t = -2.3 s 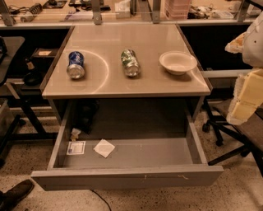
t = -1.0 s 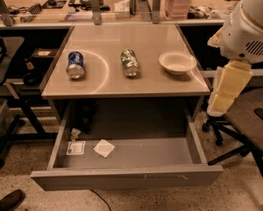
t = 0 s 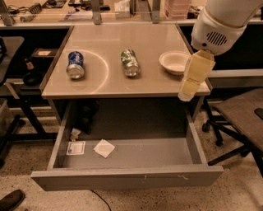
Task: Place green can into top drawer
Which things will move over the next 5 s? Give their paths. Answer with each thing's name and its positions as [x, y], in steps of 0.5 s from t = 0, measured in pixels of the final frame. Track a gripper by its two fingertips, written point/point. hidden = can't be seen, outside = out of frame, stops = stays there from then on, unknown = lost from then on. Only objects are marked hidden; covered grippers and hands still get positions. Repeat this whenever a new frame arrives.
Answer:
robot gripper with yellow fingers: [184, 98]/[195, 37] [183, 97]/[194, 36] [175, 91]/[189, 34] [171, 87]/[186, 31] [155, 85]/[173, 33] [135, 78]/[156, 30] [129, 77]/[151, 30] [123, 68]/[150, 32] [119, 62]/[150, 35] [116, 59]/[149, 37] [113, 58]/[147, 39]

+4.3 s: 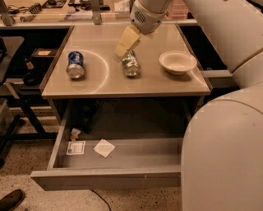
robot gripper with yellow fingers: [116, 59]/[150, 36] [114, 58]/[148, 39] [112, 57]/[146, 41] [111, 59]/[145, 43] [109, 60]/[144, 45] [108, 61]/[142, 48] [108, 64]/[142, 51] [108, 65]/[142, 53] [109, 65]/[143, 52] [110, 66]/[143, 51] [110, 68]/[143, 53]

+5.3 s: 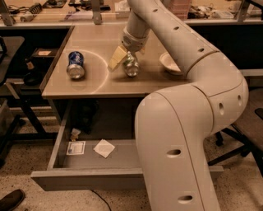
green can: [130, 63] [130, 63] [130, 64] [130, 65] [131, 65] [130, 65] [131, 66] [136, 67] [136, 69] [142, 82] [143, 91]
robot gripper with yellow fingers: [110, 70]/[143, 54] [113, 71]/[140, 56] [118, 71]/[135, 60] [119, 71]/[135, 60] [119, 70]/[135, 61] [118, 70]/[135, 61] [118, 69]/[135, 61] [123, 70]/[140, 61] [123, 73]/[141, 63] [127, 86]/[146, 75] [128, 94]/[148, 83]

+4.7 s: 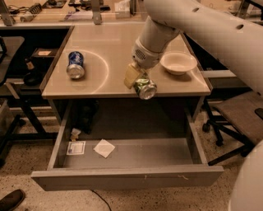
green can: [142, 84] [144, 95] [144, 105] [144, 114] [146, 122] [144, 130] [141, 138] [137, 138] [133, 140] [131, 142] [130, 144]
robot gripper with yellow fingers: [128, 87]/[146, 76] [128, 98]/[148, 87] [127, 108]/[148, 97] [127, 117]/[148, 106] [129, 124]/[150, 114] [128, 131]/[148, 121] [127, 138]/[146, 128] [123, 138]/[142, 129] [121, 141]/[138, 131] [119, 144]/[137, 134] [117, 146]/[135, 136]

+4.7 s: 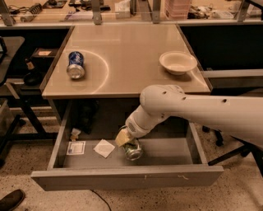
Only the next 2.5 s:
green can: [131, 143] [129, 145] [127, 146] [126, 147] stops
robot gripper with yellow fingers: [118, 145]/[136, 135] [117, 146]/[135, 137] [116, 148]/[133, 139] [113, 149]/[133, 140] [109, 151]/[136, 139] [105, 152]/[139, 139]

